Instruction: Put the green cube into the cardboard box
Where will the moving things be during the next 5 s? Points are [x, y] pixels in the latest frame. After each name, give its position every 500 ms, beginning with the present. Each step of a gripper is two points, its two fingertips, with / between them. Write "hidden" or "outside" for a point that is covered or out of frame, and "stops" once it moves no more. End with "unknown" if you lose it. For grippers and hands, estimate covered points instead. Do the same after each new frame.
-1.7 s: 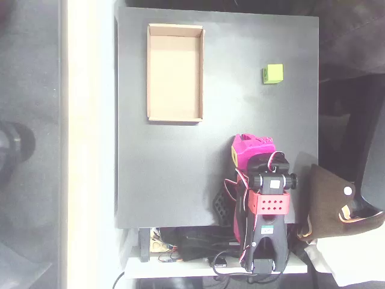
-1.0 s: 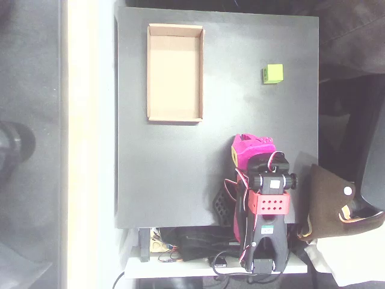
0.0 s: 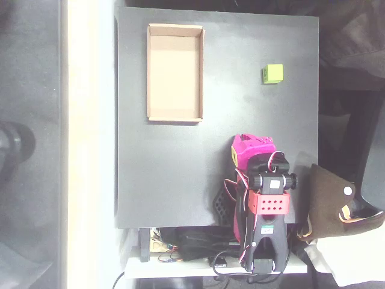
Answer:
gripper: [240, 137]/[240, 137] [243, 135]/[243, 135] [261, 99]/[261, 99] [281, 45]/[281, 45] [302, 37]/[302, 37] [298, 49]/[299, 49] [287, 58]/[312, 62] [268, 60]/[294, 62] [260, 74]/[284, 75] [258, 82]/[281, 83] [259, 71]/[283, 72]

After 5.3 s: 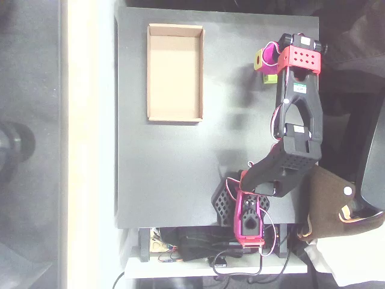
green cube: [273, 74] [272, 75] [268, 77] [272, 70] [272, 39] [271, 7] [194, 24] hidden hidden hidden hidden
gripper: [259, 69]/[283, 71] [259, 70]/[281, 71] [259, 77]/[269, 77] [267, 69]/[278, 70] [298, 25]/[312, 26] [277, 6]/[293, 5] [172, 29]/[186, 20] [160, 49]/[171, 40] [165, 70]/[174, 63] [166, 73]/[175, 66] [166, 73]/[182, 61]

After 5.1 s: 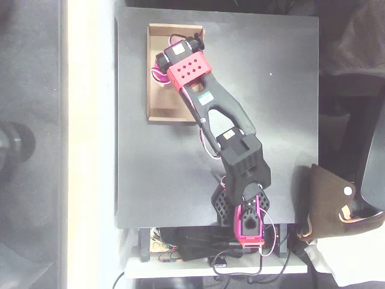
gripper: [167, 75]/[187, 59] [166, 72]/[188, 55] [159, 41]/[189, 17] [181, 37]/[225, 6] [247, 21]/[302, 2] [277, 39]/[305, 36] [268, 70]/[271, 69] [260, 68]/[262, 67] [247, 91]/[249, 91] [242, 123]/[244, 123] [240, 136]/[242, 136]

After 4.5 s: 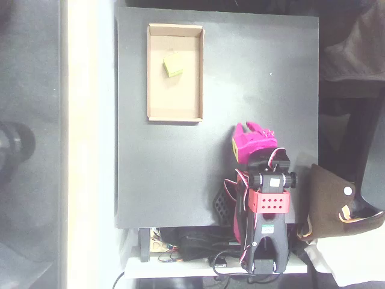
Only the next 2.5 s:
gripper: [242, 123]/[244, 123] [240, 136]/[242, 136] stops

